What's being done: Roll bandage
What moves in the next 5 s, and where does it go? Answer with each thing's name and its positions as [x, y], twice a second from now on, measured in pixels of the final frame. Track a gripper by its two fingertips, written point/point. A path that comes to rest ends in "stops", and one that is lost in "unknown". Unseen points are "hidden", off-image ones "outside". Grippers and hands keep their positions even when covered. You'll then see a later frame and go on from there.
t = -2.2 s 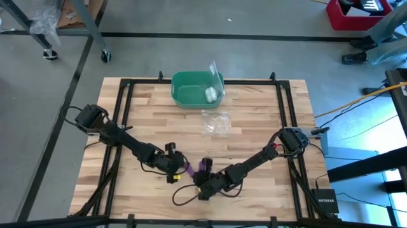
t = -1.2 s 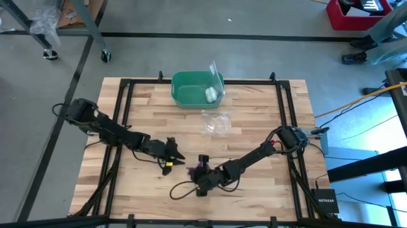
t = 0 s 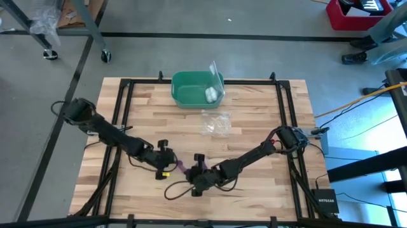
purple bandage: [189, 168] [180, 168] [177, 168] [184, 169] [191, 169] [191, 169] [191, 169] [192, 169] stops
robot's left gripper: [172, 160]/[172, 160] [168, 164]/[168, 164] [160, 163]/[160, 170] [178, 166]/[178, 173] [190, 173]/[190, 179] [188, 164]/[188, 169] [189, 172]/[189, 177] [188, 169]/[188, 175] [188, 171]/[188, 176] [190, 167]/[191, 172] [192, 164]/[193, 169]
robot's right gripper: [186, 176]/[186, 176] [179, 174]/[180, 171] [176, 173]/[176, 160] [203, 176]/[203, 164] [204, 172]/[204, 161] [201, 172]/[200, 161] [201, 173]/[201, 162] [198, 178]/[197, 166] [196, 179]/[196, 168] stops

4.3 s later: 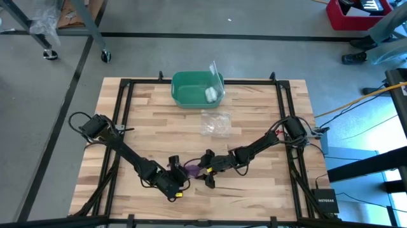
purple bandage: [193, 170] [194, 170] [194, 171] [192, 175] [192, 166] [191, 168] [190, 169] [189, 174] [186, 179] [185, 182] [185, 178]
robot's left gripper: [189, 170]/[190, 176] [191, 166]/[192, 171] [193, 166]/[194, 166] [189, 168]/[189, 168] [191, 164]/[191, 164] [190, 162]/[190, 163] [190, 162]/[190, 163] [190, 165]/[190, 166] [183, 179]/[183, 180] [184, 177]/[184, 178] [183, 171]/[183, 172]
robot's right gripper: [195, 179]/[196, 168] [195, 181]/[196, 171] [197, 181]/[198, 171] [209, 171]/[209, 157] [198, 171]/[199, 157] [200, 185]/[198, 171] [197, 174]/[197, 163] [196, 168]/[196, 167] [197, 168]/[197, 167] [198, 172]/[198, 163] [197, 179]/[196, 166]

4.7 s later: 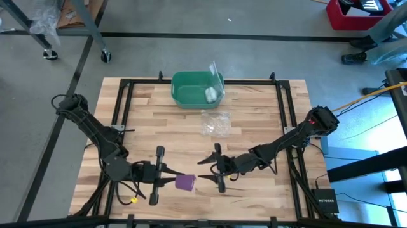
purple bandage: [185, 182] [185, 175] [185, 168] [186, 168] [188, 169] [189, 170] [192, 167] [191, 167] [191, 167] [184, 161] [186, 161]
robot's left gripper: [184, 176]/[184, 177] [183, 171]/[183, 171] [183, 162]/[184, 162] [185, 159]/[185, 159] [187, 164]/[187, 164] [186, 164]/[186, 165] [191, 160]/[191, 161] [190, 160]/[191, 161] [191, 160]/[191, 161] [180, 154]/[180, 155] [184, 154]/[184, 155]
robot's right gripper: [198, 176]/[198, 164] [196, 177]/[195, 164] [195, 177]/[194, 165] [195, 168]/[195, 156] [193, 167]/[192, 155] [196, 174]/[192, 163] [197, 173]/[194, 162] [194, 174]/[192, 165] [192, 170]/[192, 170] [194, 169]/[194, 169] [190, 170]/[190, 169]

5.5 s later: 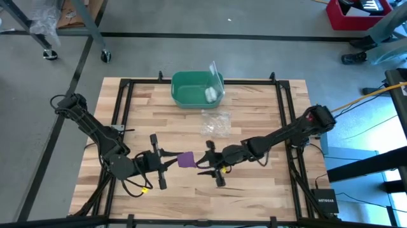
purple bandage: [186, 160] [186, 160] [187, 160] [188, 161] [191, 167] [191, 168] [188, 166] [191, 168] [193, 170] [192, 168] [192, 165]
robot's left gripper: [184, 154]/[184, 155] [184, 154]/[184, 156] [184, 153]/[184, 155] [183, 149]/[183, 149] [180, 142]/[180, 142] [188, 161]/[188, 161] [188, 172]/[188, 173] [188, 171]/[188, 172] [189, 171]/[189, 172] [186, 173]/[186, 173] [186, 168]/[186, 168]
robot's right gripper: [197, 174]/[195, 165] [194, 167]/[193, 157] [187, 169]/[186, 160] [190, 174]/[190, 174] [197, 197]/[197, 197] [185, 178]/[185, 178] [177, 149]/[177, 149] [180, 153]/[180, 145] [181, 155]/[184, 148] [203, 154]/[203, 144] [201, 167]/[200, 157]

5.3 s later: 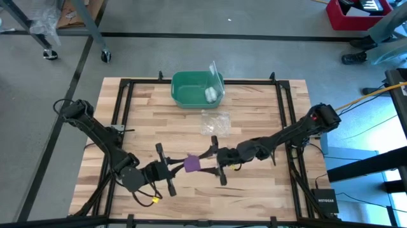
purple bandage: [192, 164] [193, 162] [194, 160] [194, 159] [193, 158] [193, 158] [192, 156] [193, 155] [195, 161] [197, 165] [197, 168]
robot's left gripper: [189, 160]/[189, 161] [190, 162]/[191, 162] [192, 163]/[192, 163] [187, 148]/[188, 148] [189, 145]/[189, 145] [192, 150]/[192, 150] [191, 155]/[191, 155] [191, 156]/[192, 157] [193, 160]/[193, 161] stops
robot's right gripper: [197, 170]/[195, 159] [194, 161]/[194, 154] [193, 160]/[193, 158] [196, 169]/[196, 169] [197, 181]/[197, 180] [191, 172]/[191, 170] [187, 161]/[187, 159] [188, 160]/[187, 156] [188, 154]/[189, 144] [215, 162]/[214, 153] [202, 179]/[200, 169]

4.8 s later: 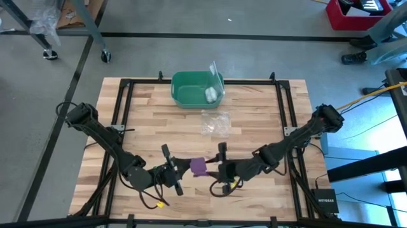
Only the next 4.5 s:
purple bandage: [198, 167] [196, 170] [199, 161] [199, 160] [200, 155] [201, 153] [202, 153] [201, 156] [200, 162] [198, 168]
robot's left gripper: [195, 161]/[195, 161] [195, 160]/[196, 161] [194, 154]/[195, 155] [196, 156]/[196, 157] [196, 156]/[197, 157] [199, 155]/[199, 156] [199, 155]/[199, 156] [199, 156]/[199, 157] [198, 170]/[198, 171] [198, 169]/[198, 170]
robot's right gripper: [203, 173]/[203, 163] [201, 184]/[199, 174] [201, 182]/[199, 172] [197, 176]/[196, 166] [196, 163]/[196, 153] [197, 156]/[197, 149] [196, 155]/[197, 147] [196, 158]/[197, 148] [198, 177]/[196, 167] [200, 170]/[198, 159]

